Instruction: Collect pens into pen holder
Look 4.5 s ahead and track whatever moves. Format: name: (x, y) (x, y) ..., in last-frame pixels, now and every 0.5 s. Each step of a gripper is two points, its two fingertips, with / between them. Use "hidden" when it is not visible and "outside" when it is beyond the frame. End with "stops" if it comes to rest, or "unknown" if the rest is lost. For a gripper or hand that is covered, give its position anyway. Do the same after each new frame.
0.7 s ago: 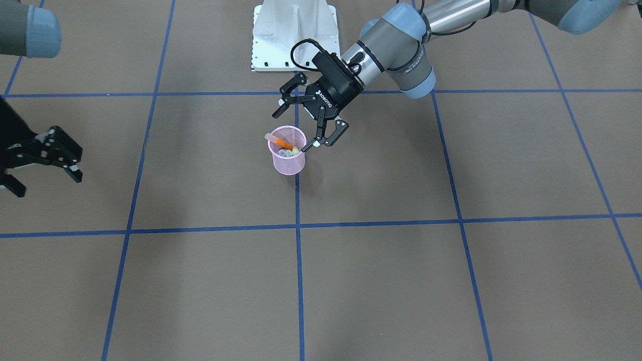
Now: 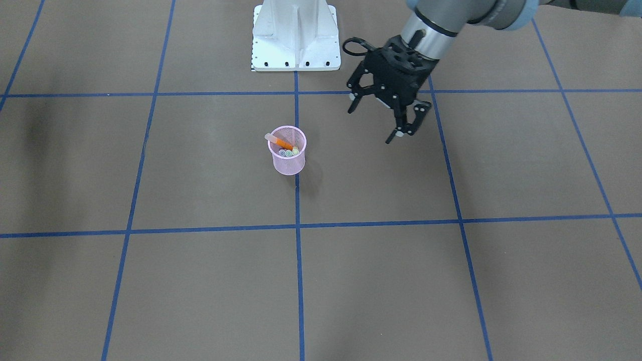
robot's left gripper: (386, 140)/(353, 113) (516, 147)/(479, 120) (618, 126)/(577, 110) outside/(634, 92) outside outside/(639, 73) outside/(638, 69) outside/(636, 73) stops

